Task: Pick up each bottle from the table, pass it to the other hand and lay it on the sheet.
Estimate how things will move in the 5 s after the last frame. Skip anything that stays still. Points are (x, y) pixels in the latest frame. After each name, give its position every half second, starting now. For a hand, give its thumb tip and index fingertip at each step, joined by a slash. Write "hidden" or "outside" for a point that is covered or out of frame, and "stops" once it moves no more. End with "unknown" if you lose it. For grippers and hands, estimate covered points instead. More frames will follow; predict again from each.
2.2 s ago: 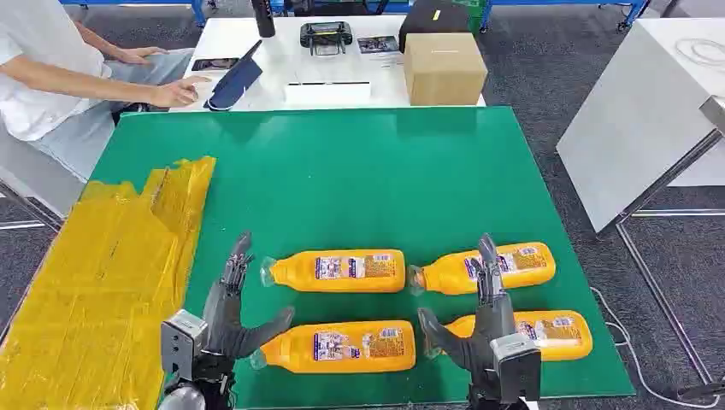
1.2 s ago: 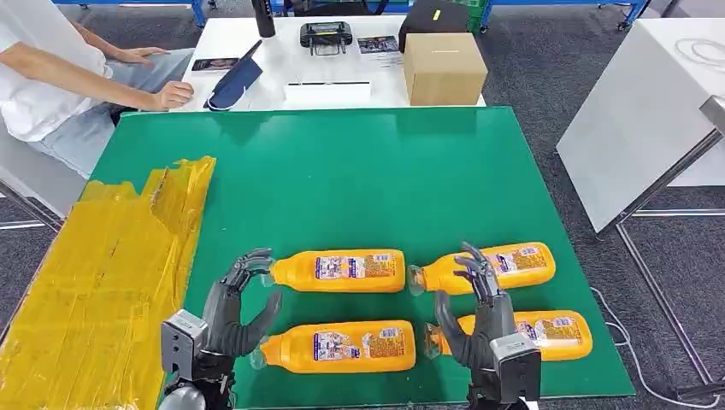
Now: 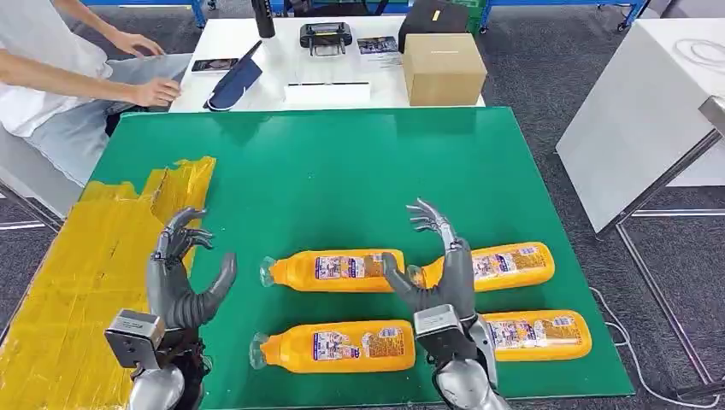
orange detergent bottle: (335, 271) (335, 271) (335, 271) (335, 269) (335, 268) (336, 266) (338, 258) (348, 242) (399, 210) (361, 228) (313, 253)
left robot hand: (231, 256)/(204, 212) (237, 257)/(193, 200) (243, 259)/(182, 188) (249, 258)/(181, 181) (253, 257)/(188, 179) (256, 256)/(194, 178) (258, 257)/(199, 180) (269, 266)/(214, 189) (301, 287)/(266, 202) (321, 294)/(303, 201) (328, 295)/(313, 201)
right robot hand: (386, 256)/(415, 200) (371, 271)/(381, 211) (356, 285)/(348, 222) (351, 292)/(341, 230) (353, 293)/(348, 233) (356, 291)/(349, 234) (360, 285)/(353, 238) (369, 276)/(369, 227) (390, 256)/(422, 213) (353, 275)/(384, 228) (322, 304)/(338, 240)
human hand on the left: (172, 83)/(181, 89) (120, 114)/(127, 122) (68, 145)/(74, 155) (61, 173)/(67, 184) (65, 179)/(71, 190) (55, 172)/(57, 181) (75, 180)/(72, 189) (110, 133)/(116, 143) (109, 135)/(115, 144) (70, 176)/(73, 184) (39, 160)/(43, 168)
human hand on the right: (141, 56)/(162, 53) (169, 56)/(187, 55) (197, 56)/(212, 56) (208, 56)/(220, 58) (201, 58)/(213, 61) (190, 60)/(203, 63) (189, 61)/(203, 63) (185, 59)/(202, 61) (185, 57)/(202, 58) (157, 51)/(172, 50) outside

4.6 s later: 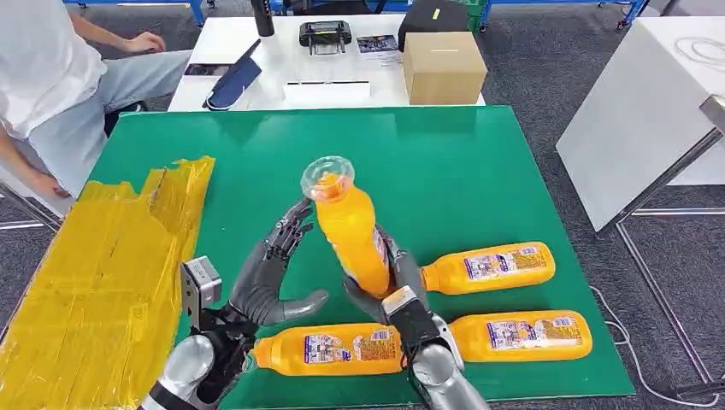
orange detergent bottle: (352, 232) (304, 258) (294, 257) (276, 242) (202, 205) (160, 221) (161, 260) (167, 273) (168, 264) stops
left robot hand: (325, 294)/(309, 200) (328, 296)/(314, 202) (324, 292)/(314, 227) (309, 272)/(282, 219) (230, 232)/(220, 178) (188, 238)/(183, 193) (183, 272)/(182, 233) (188, 287)/(186, 243) (186, 283)/(186, 227) (208, 282)/(195, 219) (219, 281)/(177, 209)
right robot hand: (346, 279)/(375, 230) (316, 310)/(328, 242) (309, 315)/(323, 243) (309, 313)/(335, 232) (346, 286)/(401, 205) (368, 273)/(440, 190) (377, 270)/(452, 187) (377, 271)/(449, 189) (373, 273)/(441, 192) (365, 280)/(424, 198) (335, 324)/(349, 242)
human hand on the left: (60, 187)/(62, 196) (34, 153)/(38, 161) (58, 162)/(53, 177) (101, 137)/(106, 148) (110, 134)/(116, 145) (113, 123)/(121, 133) (116, 116)/(126, 126) (117, 118)/(126, 127) (115, 122)/(124, 131) (111, 128)/(120, 137) (101, 149)/(108, 159)
human hand on the right: (149, 50)/(164, 49) outside (138, 53)/(151, 52) (146, 97)/(154, 101) (148, 105)/(156, 111) (148, 105)/(155, 111) (146, 106)/(154, 112) (144, 108)/(153, 113) (140, 108)/(151, 113) (138, 108)/(150, 112) (123, 113)/(132, 117)

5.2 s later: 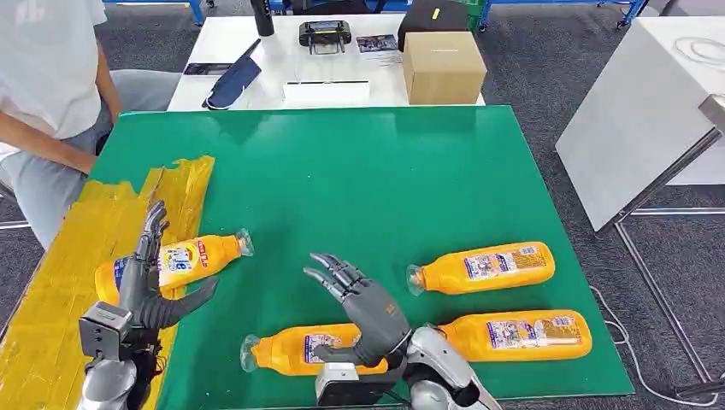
orange detergent bottle: (327, 349) (327, 349) (349, 340) (361, 334) (359, 319) (362, 305) (361, 281) (359, 257) (361, 237) (376, 231) (310, 269)
orange detergent bottle: (511, 336) (511, 336) (520, 336) stops
left robot hand: (215, 280)/(162, 203) (217, 275)/(160, 199) (218, 282)/(161, 209) (219, 285)/(162, 214) (217, 289)/(162, 217) (221, 289)/(167, 217) (239, 296)/(194, 220) (256, 303)/(222, 223) (275, 312)/(250, 227) (296, 328)/(283, 236) (297, 311)/(285, 218)
right robot hand: (317, 351)/(305, 270) (325, 379)/(292, 311) (355, 369)/(319, 309) (373, 364)/(335, 306) (377, 348)/(346, 288) (372, 332)/(361, 267) (369, 313)/(369, 254) (367, 294)/(377, 240) (366, 277)/(386, 228) (375, 271)/(399, 223) (316, 311)/(329, 254)
human hand on the left: (96, 161)/(102, 171) (89, 171)/(96, 181) (88, 175)/(94, 186) (87, 179)/(93, 190) (89, 170)/(95, 181) (88, 171)/(94, 181) (92, 163)/(98, 173) (96, 156)/(102, 165) (99, 149)/(106, 157) (103, 144)/(111, 152) (105, 124)/(111, 133)
human hand on the right: (112, 117)/(119, 121) (107, 125)/(114, 128) (104, 130)/(112, 133) (102, 136)/(110, 139) (101, 135)/(109, 139) (105, 125)/(113, 129) (106, 124)/(114, 128) (106, 124)/(115, 127) (114, 114)/(123, 116) (150, 67)/(160, 61) (180, 77)/(195, 55)

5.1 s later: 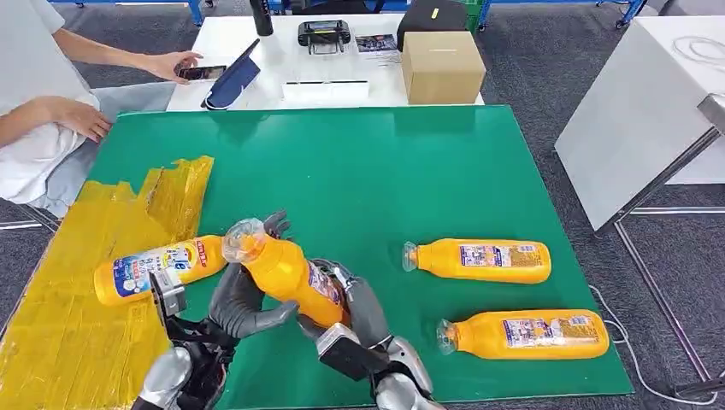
orange detergent bottle: (171, 267) (171, 267) (171, 267) (171, 267) (171, 267) (171, 267) (171, 267) (171, 267) (154, 268) (111, 270) (66, 160)
orange detergent bottle: (292, 279) (283, 286) (283, 284) (277, 280) (222, 255) (146, 246) (129, 260) (128, 262) (129, 264) (133, 266) (140, 266)
black smartphone: (203, 72) (187, 89) (181, 95) (180, 97) (186, 88) (187, 88) (186, 87) (185, 88) (182, 90) (176, 93) (173, 98)
left robot hand: (297, 306)/(283, 213) (295, 300)/(281, 210) (299, 293)/(296, 235) (295, 287)/(285, 241) (249, 256)/(228, 217) (194, 255)/(178, 216) (190, 277)/(191, 235) (190, 280)/(195, 240) (192, 279)/(194, 239) (195, 279)/(194, 238) (201, 279)/(202, 239)
right robot hand: (301, 322)/(310, 262) (290, 329)/(303, 270) (289, 328)/(304, 272) (297, 325)/(316, 264) (320, 309)/(368, 229) (366, 296)/(438, 219) (392, 289)/(471, 215) (399, 290)/(478, 217) (403, 293)/(485, 221) stops
human hand on the left: (105, 119)/(111, 128) (137, 107)/(146, 115) (143, 104)/(154, 109) (144, 106)/(156, 109) (146, 104)/(156, 110) (159, 96)/(172, 99) (162, 93)/(176, 97) (160, 94)/(174, 100) (134, 135)/(135, 151) (70, 240)/(41, 280) (44, 148)/(73, 185)
human hand on the right: (186, 82)/(202, 57) (169, 99)/(187, 80) (161, 104)/(182, 88) (160, 101)/(184, 88) (185, 83)/(206, 70) (207, 69)/(236, 55) (205, 72)/(229, 58) (204, 74)/(224, 61) (192, 77)/(211, 67) (169, 82)/(187, 79) (147, 86)/(167, 77)

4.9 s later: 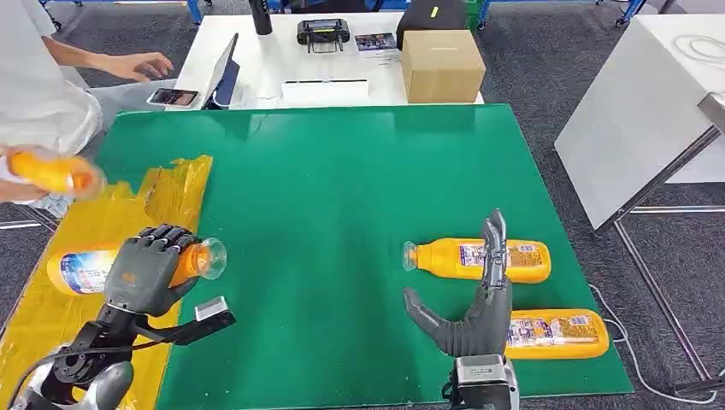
orange detergent bottle: (36, 170) (183, 119) (165, 127) (167, 124) (169, 121) (175, 102) (180, 85) stops
orange detergent bottle: (134, 267) (168, 263) (173, 257) (169, 257) (164, 256) (162, 256) (162, 256) (162, 256) (162, 256) (146, 238) (64, 150)
black smartphone: (173, 97) (173, 100) (178, 101) (182, 101) (186, 101) stops
left robot hand: (196, 279)/(196, 239) (220, 279)/(228, 238) (222, 272)/(231, 232) (225, 272)/(225, 222) (228, 272)/(220, 212) (224, 270)/(185, 201) (225, 274)/(160, 196) (236, 284)/(180, 201) (243, 281)/(193, 198) (248, 279)/(203, 196) (249, 279)/(206, 197)
right robot hand: (408, 291)/(489, 221) (401, 283)/(483, 207) (384, 275)/(461, 197) (381, 276)/(455, 198) (377, 276)/(449, 199) (376, 280)/(437, 204) (396, 287)/(434, 214) (440, 291)/(450, 223) (462, 285)/(467, 220) (483, 279)/(484, 219) (496, 278)/(495, 223)
human hand on the left: (14, 151)/(43, 193) (165, 139)/(194, 153) (156, 152)/(185, 162) (157, 150)/(185, 158) (157, 148)/(186, 154) (164, 130)/(193, 135) (170, 113)/(199, 118) (165, 117)/(191, 123) (138, 137)/(156, 147) (110, 152)/(125, 166) (75, 148)/(110, 166)
human hand on the right: (146, 80)/(168, 74) (148, 106)/(165, 88) (151, 96)/(171, 87) outside outside outside outside outside outside (187, 88)/(206, 82) (187, 88)/(205, 83)

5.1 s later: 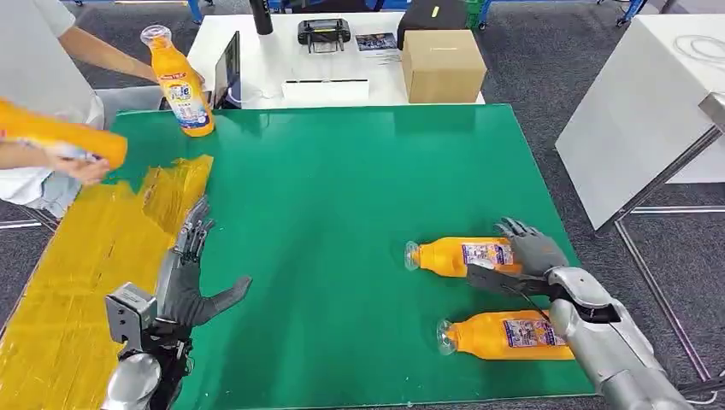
orange detergent bottle: (48, 133) (143, 119) (148, 112) stops
orange detergent bottle: (480, 257) (481, 251) (455, 247) (432, 203) (367, 212) (314, 230) (298, 239) (282, 247) (239, 219) (182, 235) (116, 279)
left robot hand: (249, 279)/(206, 197) (252, 279)/(210, 197) (259, 282)/(222, 199) (289, 290)/(261, 203) (308, 284)/(282, 199) (313, 280)/(287, 202) (311, 280)/(285, 213) (309, 281)/(283, 223) (267, 250)/(232, 195) (209, 261)/(188, 209) (141, 300)/(148, 251)
right robot hand: (498, 277)/(497, 224) (502, 274)/(498, 229) (484, 275)/(480, 231) (444, 249)/(466, 202) (367, 270)/(400, 221) (315, 293)/(347, 241) (301, 302)/(330, 249) (287, 310)/(314, 257) (313, 303)/(349, 227) (351, 292)/(396, 208) (397, 279)/(453, 195)
human hand on the left: (68, 147)/(107, 165) (141, 139)/(178, 155) (143, 137)/(178, 148) stops

